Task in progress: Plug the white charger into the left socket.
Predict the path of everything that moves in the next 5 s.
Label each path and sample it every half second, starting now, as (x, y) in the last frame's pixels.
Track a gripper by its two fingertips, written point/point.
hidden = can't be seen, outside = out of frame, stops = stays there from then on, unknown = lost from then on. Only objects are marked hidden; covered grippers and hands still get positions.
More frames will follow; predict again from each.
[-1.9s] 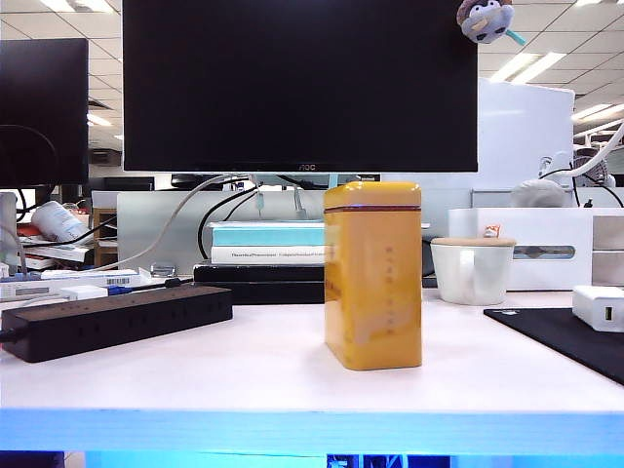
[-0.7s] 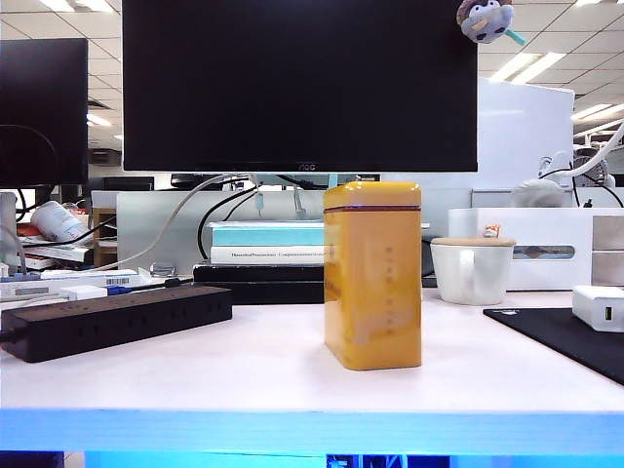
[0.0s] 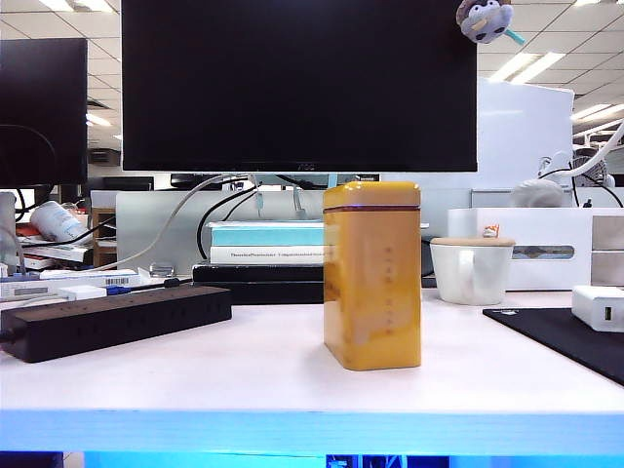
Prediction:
white charger: (603, 308) (603, 308) (603, 308) (603, 308) (603, 308) (601, 308) (595, 277) (579, 186) (442, 11) hidden hidden
robot's right gripper: outside outside (557, 188)/outside (560, 256)/outside (562, 299)/outside (582, 319)/outside (600, 317)/outside (545, 186)/(588, 195) outside/(424, 8) outside outside

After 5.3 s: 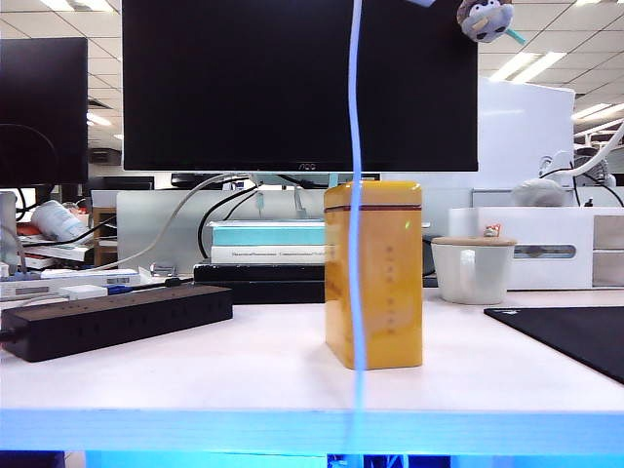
white charger: (419, 0) hidden hidden hidden hidden hidden hidden hidden (179, 78) (184, 165) (185, 195)
robot's left gripper: outside outside outside outside outside outside outside (186, 7)/outside (173, 103)/(197, 86) (182, 187)/(204, 175) (181, 225)/(202, 216)

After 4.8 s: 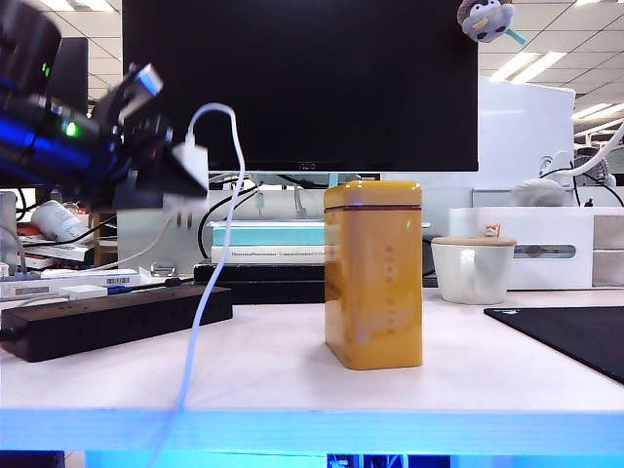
white charger: (185, 179) (185, 217) (186, 240) (202, 241) (187, 243) (195, 246) (193, 250) (186, 254) (189, 255) (201, 256) (221, 257)
black power strip: (117, 323) (117, 323) (117, 323) (117, 323) (117, 323) (117, 323) (115, 324) (111, 325) (112, 327) (118, 329) (127, 335)
robot's left gripper: (184, 201)/(205, 190) (181, 241)/(202, 233) (183, 258)/(206, 250) (201, 265)/(222, 257) (188, 265)/(209, 260) (194, 269)/(216, 265) (188, 273)/(212, 270) (176, 282)/(201, 280) (190, 282)/(212, 279) (207, 282)/(225, 280) (227, 284)/(239, 280)
robot's right gripper: outside outside outside outside outside outside outside (332, 20)/(333, 22) (322, 104)/(323, 105) (295, 125)/(296, 126) (259, 164)/(260, 164)

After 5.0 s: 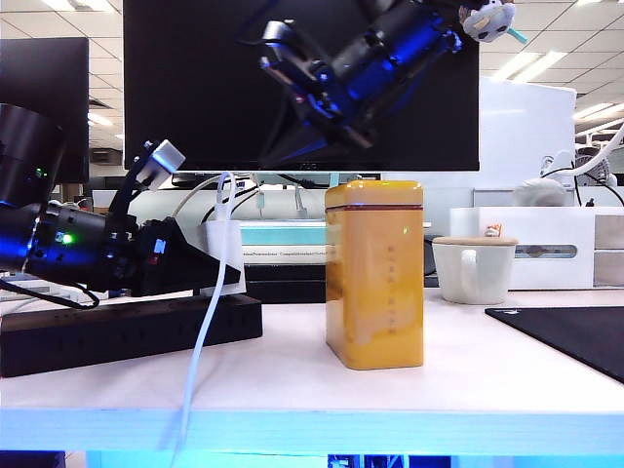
yellow tea tin: (373, 275) (373, 275) (373, 275) (373, 275) (373, 275) (373, 275) (373, 275) (375, 275) (421, 279) (434, 280) (434, 280)
robot's left gripper: (226, 284)/(239, 280) (227, 283)/(240, 281) (229, 281)/(241, 279) (230, 281)/(242, 279) (228, 285)/(240, 285) (227, 288)/(239, 288) (223, 290)/(236, 291) (202, 270)/(233, 267) (179, 211)/(200, 210) (164, 182)/(183, 181) (119, 49)/(124, 49)
robot's right gripper: (260, 163)/(261, 164) (247, 177)/(248, 178) (228, 209)/(229, 209) (218, 221)/(220, 222) (219, 230)/(220, 230) (224, 239)/(225, 239) (224, 244)/(225, 245) (227, 244)/(228, 245) (270, 248)/(272, 248) (262, 221)/(264, 221) (292, 52)/(293, 52)

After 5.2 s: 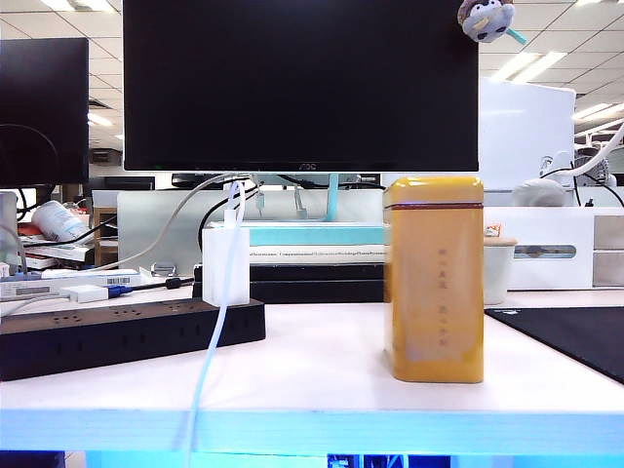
robot's right gripper: outside outside outside (527, 150)/(529, 150) (562, 269)/(564, 269) (596, 345)/(598, 344) (598, 345)/(609, 342) (598, 345)/(608, 342) (602, 283)/(613, 281) outside outside

